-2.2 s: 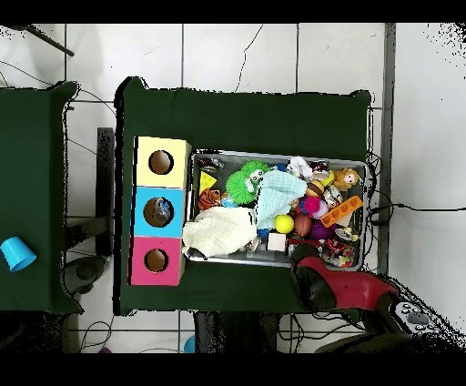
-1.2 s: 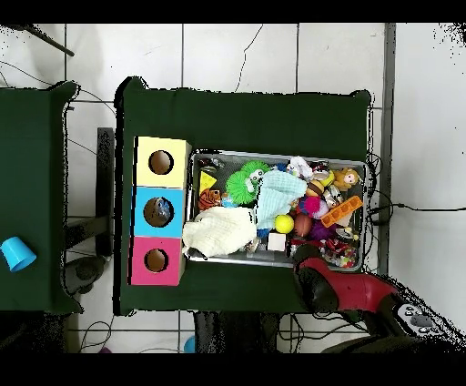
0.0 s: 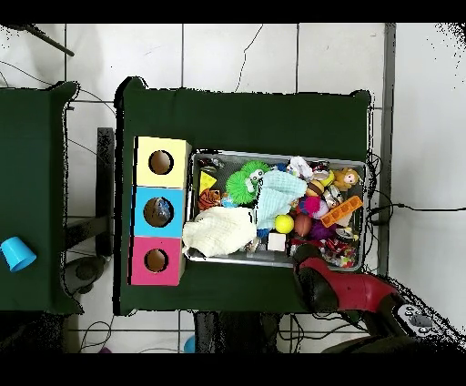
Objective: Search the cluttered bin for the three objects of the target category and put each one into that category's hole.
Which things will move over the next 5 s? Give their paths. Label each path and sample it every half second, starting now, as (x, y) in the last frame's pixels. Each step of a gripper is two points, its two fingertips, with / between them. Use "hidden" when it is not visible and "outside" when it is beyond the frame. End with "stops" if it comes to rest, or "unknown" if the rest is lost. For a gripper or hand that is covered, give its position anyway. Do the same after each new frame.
crumpled silver-blue wrapper: hidden hidden hidden hidden hidden hidden (309, 250) (307, 251) (302, 250) (294, 245) (294, 245)
gripper: (295, 231)/(306, 231) (297, 232)/(308, 233) (299, 234)/(309, 235) (301, 236)/(311, 237) (309, 238)/(317, 239) (315, 243)/(319, 243) (314, 250)/(314, 250) (306, 251)/(320, 252) (299, 258)/(313, 260) (300, 268)/(300, 268) (299, 270)/(299, 270)

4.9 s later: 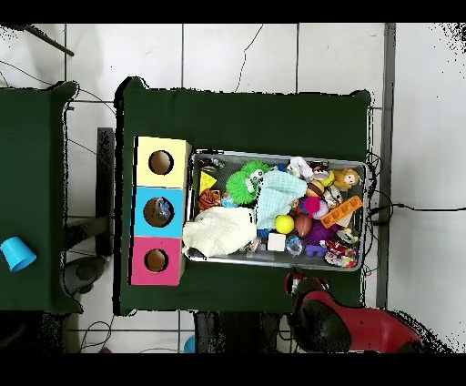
gripper: (300, 269)/(300, 269) (293, 270)/(302, 271) (291, 271)/(305, 272) (291, 272)/(305, 273) (285, 279)/(298, 279) (275, 287)/(288, 287) (281, 286)/(293, 287) (291, 283)/(303, 284) (287, 279)/(300, 280) (283, 277)/(296, 277) (291, 276)/(304, 277)

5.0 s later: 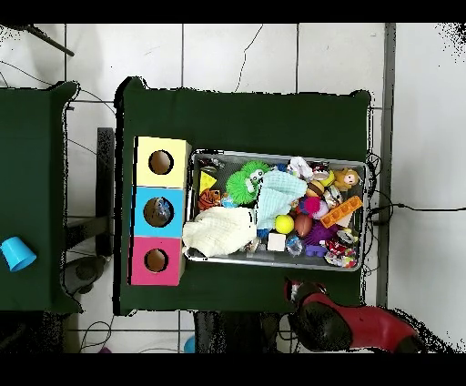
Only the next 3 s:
gripper: (291, 276)/(304, 277) (294, 273)/(307, 274) (293, 272)/(306, 273) (294, 270)/(307, 271) (296, 263)/(310, 265) (299, 254)/(313, 256) (302, 251)/(316, 253)

